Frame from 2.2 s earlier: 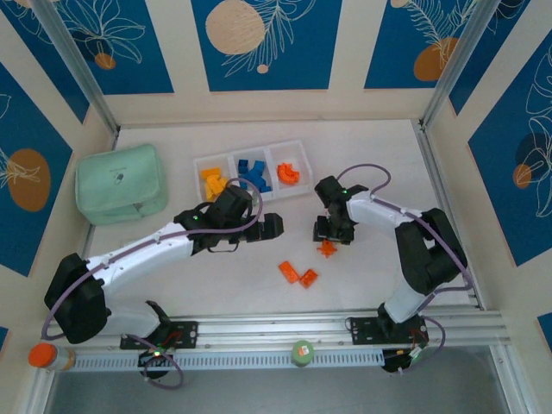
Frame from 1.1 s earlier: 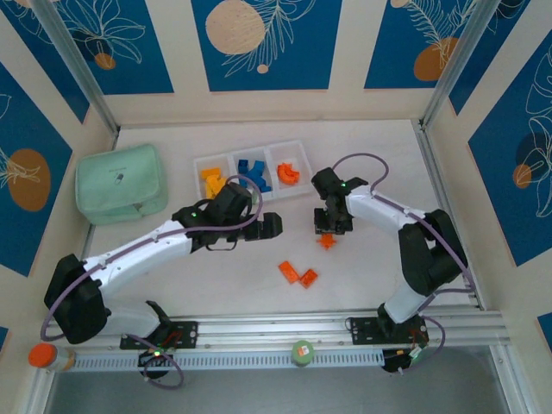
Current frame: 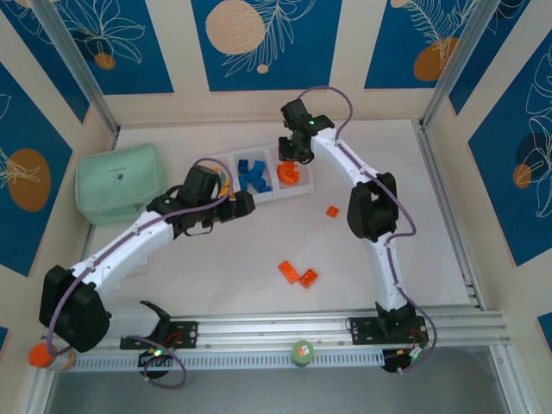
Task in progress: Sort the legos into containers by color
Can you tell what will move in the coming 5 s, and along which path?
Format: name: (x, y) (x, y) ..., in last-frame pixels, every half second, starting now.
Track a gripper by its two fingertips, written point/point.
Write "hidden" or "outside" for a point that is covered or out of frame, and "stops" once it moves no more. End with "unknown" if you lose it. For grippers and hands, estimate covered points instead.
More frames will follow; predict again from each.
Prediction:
small square orange lego: (332, 211) (332, 211) (332, 211) (332, 211) (332, 211) (332, 212) (331, 212) (322, 203) (310, 192) (298, 181) hidden
robot's left gripper: (223, 214)/(249, 205) (222, 214)/(249, 205) (222, 212)/(249, 203) (226, 220)/(253, 212) (246, 229)/(273, 224) (251, 226)/(278, 221) (251, 226)/(278, 220) (247, 226)/(275, 221) (228, 222)/(256, 215) (218, 223)/(247, 215) (219, 226)/(247, 218)
robot's right gripper: (287, 157)/(294, 157) (286, 160)/(298, 159) (290, 158)/(306, 158) (313, 185)/(333, 188) (321, 208)/(343, 213) (326, 208)/(343, 212) (329, 210)/(338, 212) (325, 203)/(332, 204) (298, 172)/(306, 172) (289, 171)/(302, 171) (294, 176)/(311, 176)

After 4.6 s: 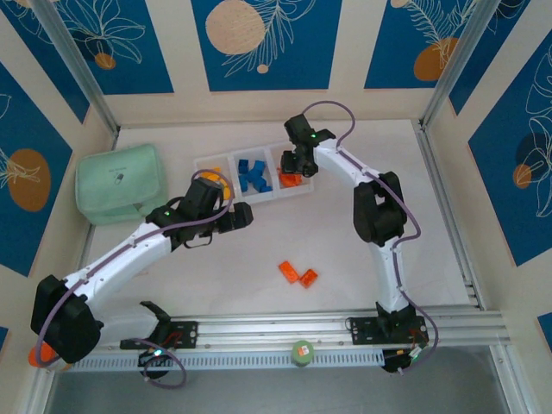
short orange lego brick: (309, 278) (309, 278) (309, 278) (312, 280) (315, 281) (318, 283) (314, 247) (289, 181) (286, 174) stops
robot's left gripper: (218, 223)/(247, 215) (221, 227)/(248, 220) (232, 239)/(260, 235) (236, 246)/(264, 241) (236, 246)/(264, 242) (236, 247)/(264, 243) (237, 240)/(265, 236) (229, 221)/(257, 216) (225, 219)/(253, 213) (225, 221)/(252, 215) (218, 241)/(246, 236)
robot's right gripper: (289, 170)/(303, 170) (295, 182)/(313, 181) (302, 231)/(323, 231) (304, 269)/(330, 270) (309, 278)/(332, 280) (315, 280)/(325, 281) (311, 242)/(320, 243) (291, 178)/(301, 179) (288, 161)/(302, 161) (283, 179)/(302, 179) (280, 234)/(301, 229)

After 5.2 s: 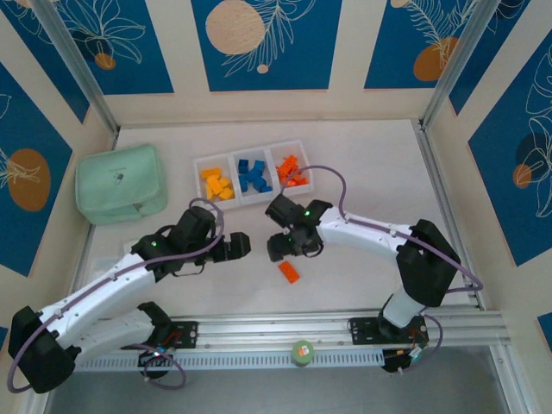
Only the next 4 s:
long orange lego brick: (289, 272) (290, 271) (290, 270) (290, 255) (285, 191) (283, 166) (281, 159) stops
robot's left gripper: (219, 250)/(247, 245) (216, 256)/(244, 249) (215, 256)/(243, 249) (216, 254)/(244, 248) (217, 231)/(245, 224) (213, 222)/(240, 213) (190, 206)/(218, 196) (142, 216)/(174, 209) (162, 207)/(192, 208)
robot's right gripper: (279, 254)/(302, 247) (281, 274)/(302, 266) (287, 274)/(299, 268) (288, 261)/(296, 258) (281, 185)/(290, 184) (278, 161)/(290, 160) (285, 153)/(311, 152) (359, 193)/(388, 199) (349, 200)/(376, 200)

